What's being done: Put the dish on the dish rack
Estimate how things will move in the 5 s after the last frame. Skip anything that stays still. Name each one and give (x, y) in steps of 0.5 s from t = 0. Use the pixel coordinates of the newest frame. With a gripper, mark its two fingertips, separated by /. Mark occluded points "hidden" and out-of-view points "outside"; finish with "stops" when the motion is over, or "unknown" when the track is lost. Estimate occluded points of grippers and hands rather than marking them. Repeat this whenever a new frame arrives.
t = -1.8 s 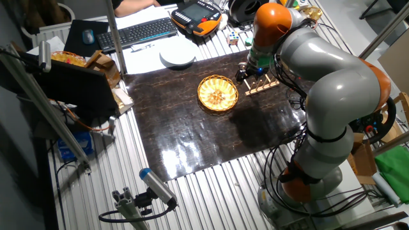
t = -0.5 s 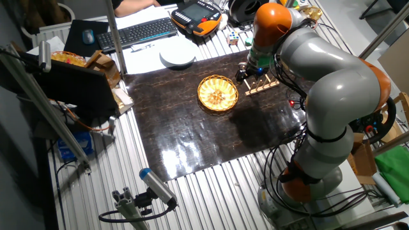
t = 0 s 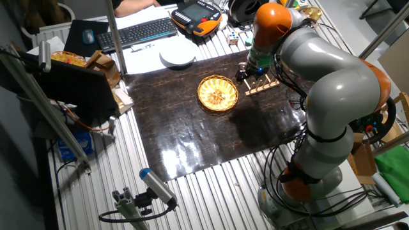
robot gripper: (239, 82)/(255, 79) (239, 82)/(255, 79) (239, 82)/(254, 80) (240, 80)/(252, 82) (242, 79)/(250, 83) (242, 79)/(249, 83) (243, 76)/(248, 84) (242, 74)/(247, 84) (240, 76)/(245, 85) (236, 81)/(239, 89) (233, 87)/(235, 94)

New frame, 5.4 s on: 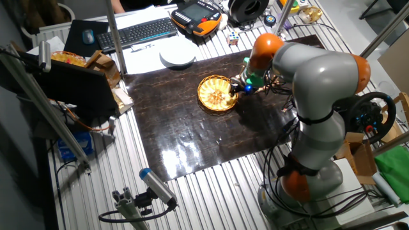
yellow woven basket dish: (218, 93) (218, 93) (218, 93) (218, 93) (218, 93) (218, 93) (218, 93) (217, 94) (217, 95) (220, 92) (226, 86)
robot gripper: (230, 90)/(232, 97) (229, 91)/(231, 98) (228, 91)/(230, 98) (228, 91)/(230, 98) (228, 91)/(229, 98) (227, 91)/(229, 98) (227, 93)/(228, 99) (228, 93)/(229, 98) (230, 93)/(231, 95) (235, 88)/(236, 90) (240, 81)/(242, 83)

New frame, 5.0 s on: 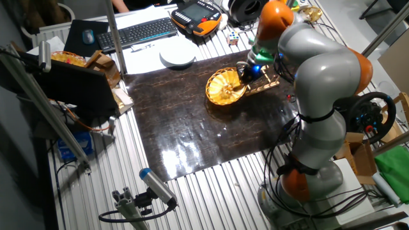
yellow woven basket dish: (226, 86) (229, 86) (232, 86) (234, 87) (236, 88) (236, 86) (237, 86) (243, 82) (255, 73) (265, 70) (272, 69)
robot gripper: (240, 81)/(242, 83) (242, 80)/(244, 82) (244, 80)/(246, 81) (245, 79)/(247, 81) (247, 80)/(249, 81) (247, 79)/(249, 80) (247, 79)/(249, 80) (253, 74)/(255, 75) (265, 64)/(267, 65) (274, 61)/(276, 62) (280, 60)/(282, 61)

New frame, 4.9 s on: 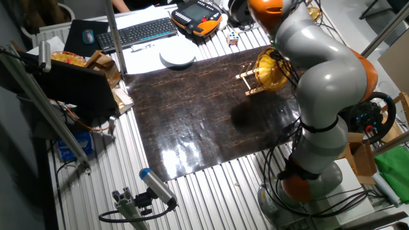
yellow woven basket dish: (272, 69) (270, 69) (270, 68) (274, 65) (278, 61) (282, 57) (287, 55) (287, 54) (285, 55) (283, 56) (282, 57)
robot gripper: (281, 60)/(282, 61) (280, 59)/(282, 61) (280, 58)/(282, 60) (284, 55)/(286, 56) (289, 50)/(291, 52) (293, 47)/(294, 49) (296, 45)/(298, 47) (295, 46)/(297, 47) (292, 46)/(294, 48) (290, 47)/(292, 48) (288, 48)/(290, 49)

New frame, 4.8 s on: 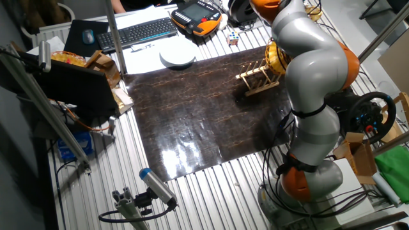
yellow woven basket dish: (282, 57) (281, 57) (281, 58) (280, 60) (280, 61) (279, 62) (278, 63) (277, 63) stops
robot gripper: (288, 48)/(290, 49) (288, 48)/(289, 49) (286, 50)/(288, 51) (283, 51)/(285, 53) (282, 53)/(284, 54) (280, 54)/(282, 55) (279, 54)/(281, 56) (278, 55)/(280, 56) (276, 56)/(278, 57) stops

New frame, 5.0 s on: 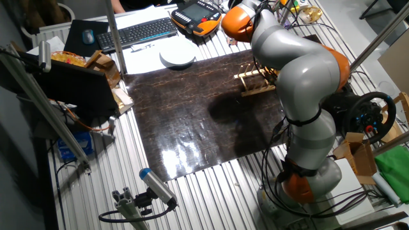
robot gripper: (273, 57)/(275, 58) (272, 58)/(274, 59) (271, 60)/(273, 61) (269, 61)/(276, 60) (266, 63)/(279, 58) (266, 64)/(280, 59) (266, 65)/(280, 59) (266, 65)/(280, 60) (264, 67)/(278, 62) (263, 69)/(277, 64) (261, 71)/(275, 66)

